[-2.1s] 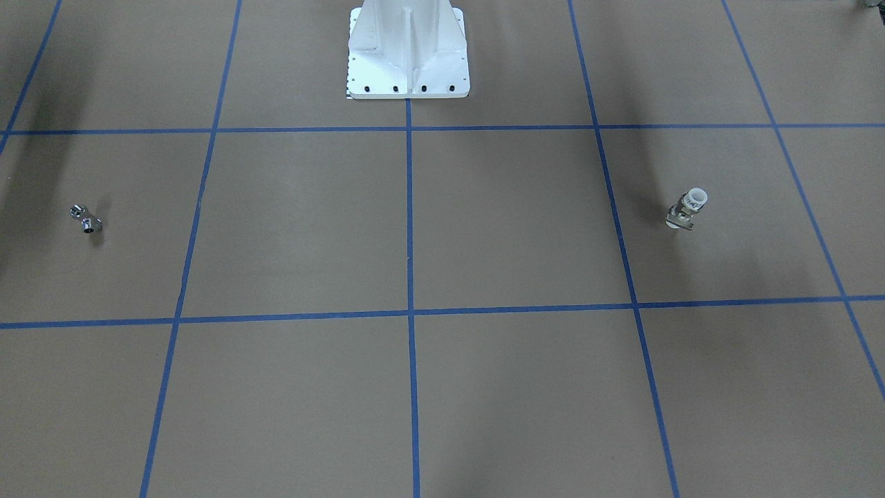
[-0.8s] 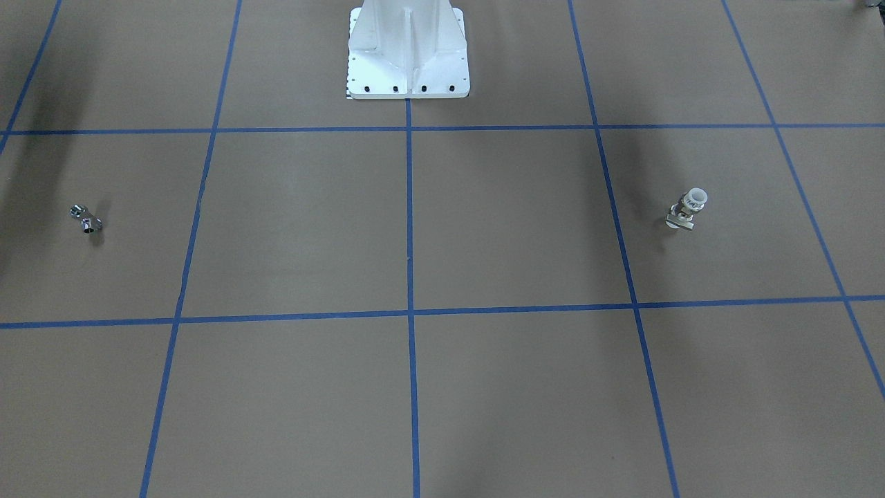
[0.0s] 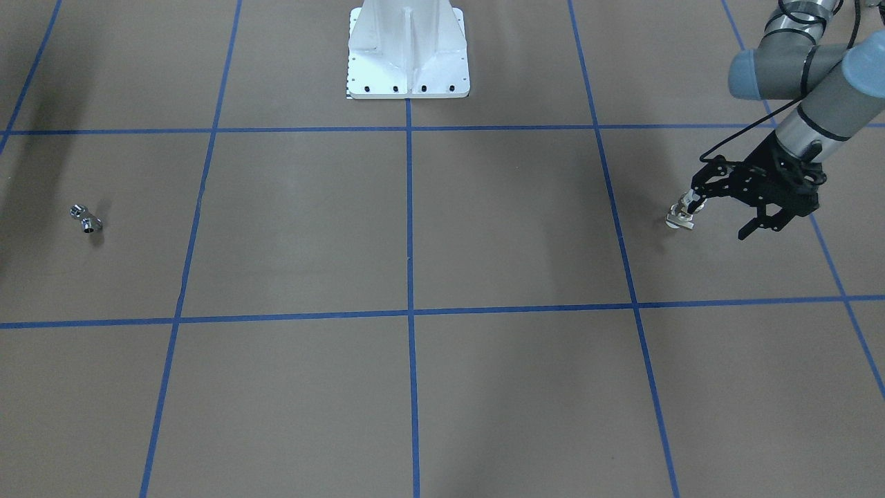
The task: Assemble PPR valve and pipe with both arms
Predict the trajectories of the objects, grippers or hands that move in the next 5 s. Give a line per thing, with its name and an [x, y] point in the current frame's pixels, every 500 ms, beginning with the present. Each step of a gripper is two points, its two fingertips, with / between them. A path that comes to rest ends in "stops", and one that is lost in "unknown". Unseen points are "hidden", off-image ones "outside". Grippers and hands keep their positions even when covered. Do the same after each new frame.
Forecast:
white PPR valve: [686, 209] [686, 209] [686, 209] [684, 204] [681, 197] [678, 191] [612, 191] [524, 194] [465, 201] [430, 212] [416, 216]
robot's left gripper: [739, 236]/[692, 212] [723, 228]/[678, 207] [719, 219]/[675, 199] [710, 216]/[668, 196] [698, 215]/[670, 201] [690, 201]/[669, 190] [646, 195]/[623, 186] [540, 193]/[516, 186] [459, 210]/[435, 206] [432, 217]/[408, 213] [423, 218]/[400, 215]

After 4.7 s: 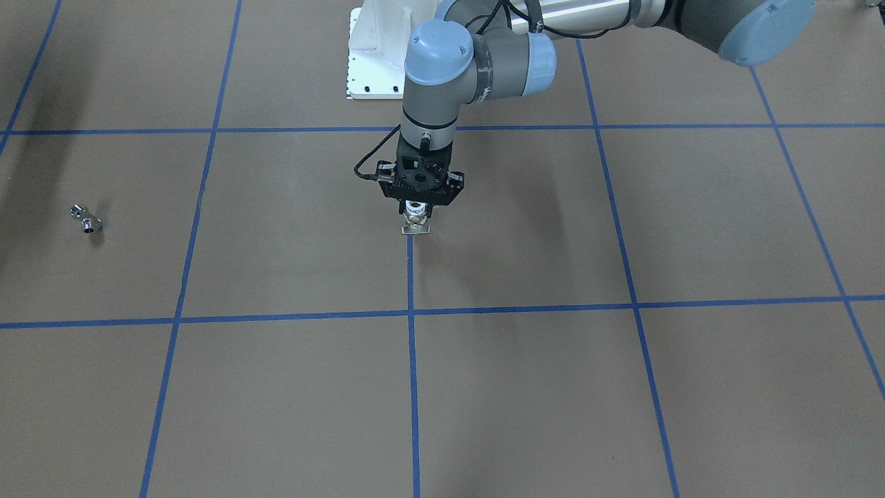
robot's left gripper: [427, 216]/[403, 212] [423, 220]/[399, 216] [422, 218]/[391, 212] [427, 209]/[377, 198] [474, 182]/[420, 168] [555, 207]/[500, 190] [665, 229]/[607, 204] [707, 220]/[649, 196] [733, 212]/[674, 190] stops
robot's right gripper: outside outside outside outside outside outside outside outside outside [49, 167]/outside [87, 202]/[40, 217]

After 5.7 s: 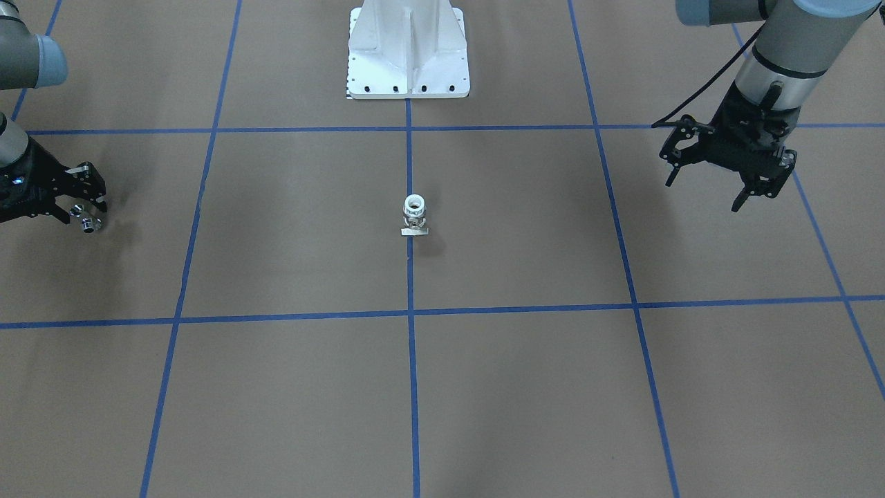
small chrome pipe fitting: [86, 219] [87, 218] [130, 215] [199, 212] [268, 206] [343, 188] [403, 175] [408, 183] [412, 190] stops
robot's left gripper: [732, 207]/[672, 184] [733, 208]/[672, 184] [738, 208]/[677, 185] [842, 208]/[773, 189] outside outside stops
robot's right gripper: [102, 211]/[69, 221] [96, 215]/[80, 220] [104, 221]/[89, 226] [163, 238]/[147, 242] [288, 201]/[271, 203] [381, 174]/[364, 173] [418, 175]/[402, 172] [423, 188]/[408, 185] stops

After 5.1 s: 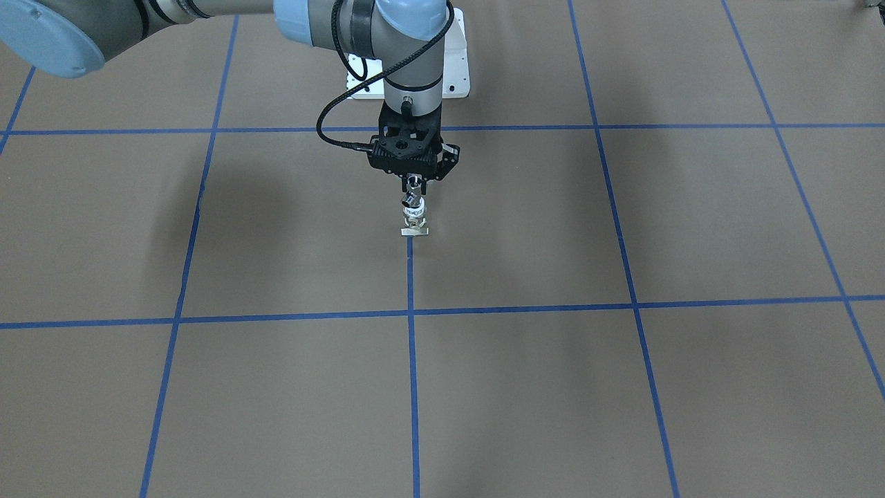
robot's right gripper: [422, 194]/[407, 192] [421, 195]/[405, 193] [421, 195]/[406, 193] [421, 196]/[406, 194] [421, 197]/[406, 195] [422, 197]/[407, 196] [423, 198]/[408, 196] [424, 198]/[406, 196] [432, 199]/[395, 194] [434, 198]/[384, 192] [344, 198]/[282, 192]

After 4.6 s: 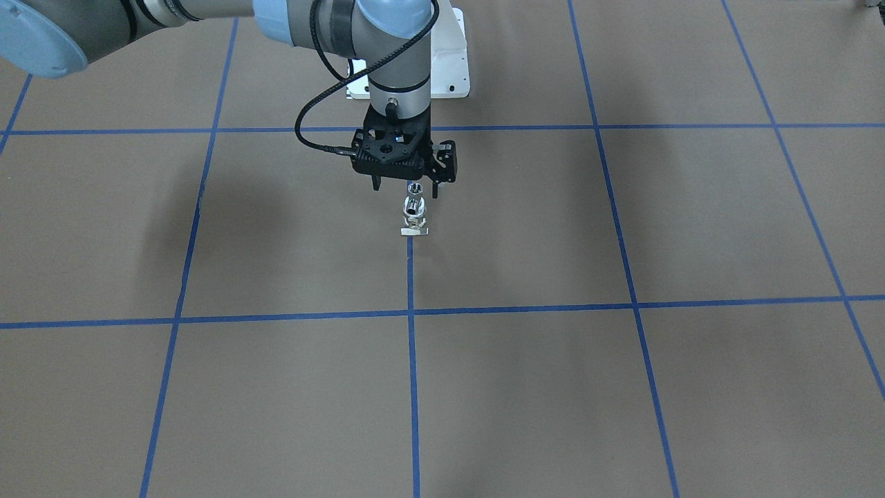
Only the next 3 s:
robot's right gripper: [432, 197]/[379, 190] [323, 200]/[260, 195] [110, 223]/[33, 232] outside outside outside outside

